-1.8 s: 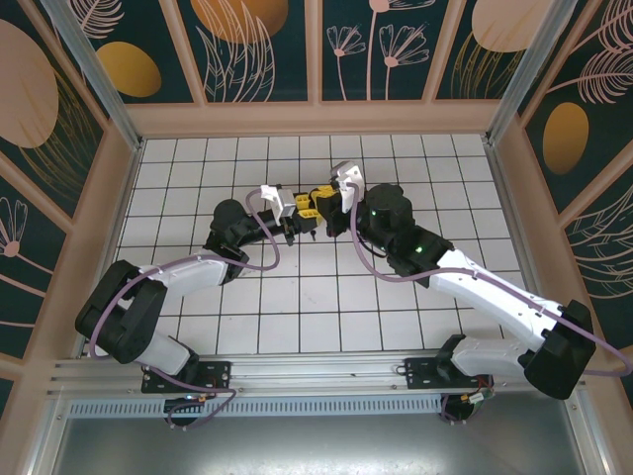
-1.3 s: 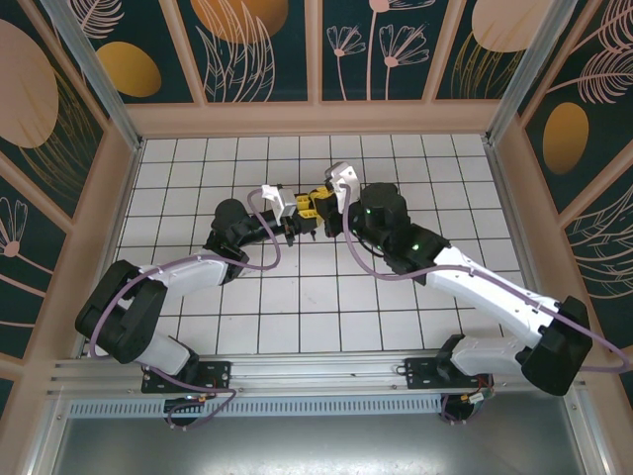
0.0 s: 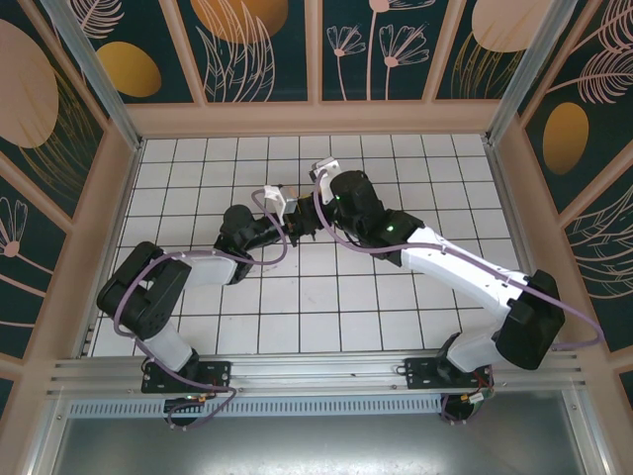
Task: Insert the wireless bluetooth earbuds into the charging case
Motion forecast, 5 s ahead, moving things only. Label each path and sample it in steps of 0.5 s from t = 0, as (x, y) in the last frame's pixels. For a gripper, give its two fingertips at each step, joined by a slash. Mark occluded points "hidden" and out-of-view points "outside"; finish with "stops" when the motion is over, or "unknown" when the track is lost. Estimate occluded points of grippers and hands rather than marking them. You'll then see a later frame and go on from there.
black round charging case: (315, 200) (315, 201) (314, 201) (313, 200) (305, 198) (285, 194) (266, 191) (254, 189) stops
robot's left gripper: (323, 204)/(325, 210) (323, 203)/(326, 209) (323, 200)/(326, 207) (324, 202)/(327, 208) (299, 195)/(303, 200) (271, 192)/(277, 195) (259, 191)/(265, 194) stops
robot's right gripper: (304, 199)/(319, 191) (304, 197)/(326, 188) (306, 192)/(330, 184) (310, 185)/(333, 178) (345, 210)/(366, 211) (319, 232)/(333, 232) (307, 228)/(319, 227) (308, 231)/(319, 230) (309, 231)/(318, 230) stops

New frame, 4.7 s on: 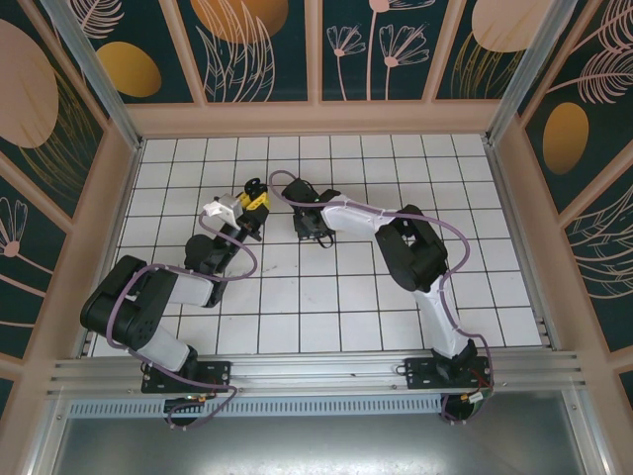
black round charging case: (254, 189) (260, 189) (274, 196) (283, 193) (293, 190) (297, 189) (298, 189) (298, 189) (299, 190) (300, 191) (304, 198)
robot's left gripper: (259, 191)/(265, 193) (264, 191)/(269, 195) (278, 198)/(283, 203) (299, 193)/(303, 200) (304, 192)/(307, 198) (304, 191)/(308, 198) (305, 192)/(308, 199) (305, 192)/(308, 198) (306, 194)/(310, 200) (306, 192)/(309, 198) (309, 199)/(312, 205)
robot's right gripper: (310, 231)/(315, 231) (315, 217)/(319, 217) (321, 168)/(325, 168) (314, 171)/(318, 170) (305, 178)/(309, 176) (301, 180)/(305, 178) (300, 181)/(304, 180) (300, 182)/(303, 181) (295, 192)/(311, 185) (304, 156)/(328, 151) (300, 166)/(304, 166)

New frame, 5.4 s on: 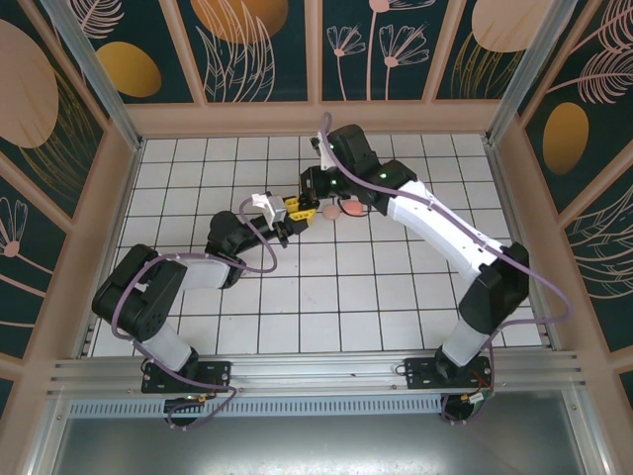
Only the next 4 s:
black round charging case: (308, 203) (308, 206) (308, 224) stops
robot's left gripper: (311, 203)/(314, 209) (310, 204)/(313, 208) (308, 230)/(312, 230) (306, 227)/(310, 226) (291, 218)/(312, 213) (237, 183)/(268, 182) (184, 224)/(222, 223) (172, 223)/(207, 220) (173, 213)/(208, 212)
robot's right gripper: (302, 184)/(305, 184) (357, 186)/(364, 187) (367, 217)/(374, 218) (375, 211)/(385, 213) (372, 206)/(394, 210) (405, 183)/(442, 194) (447, 216)/(481, 231) (435, 219)/(469, 228) (428, 213)/(461, 218)

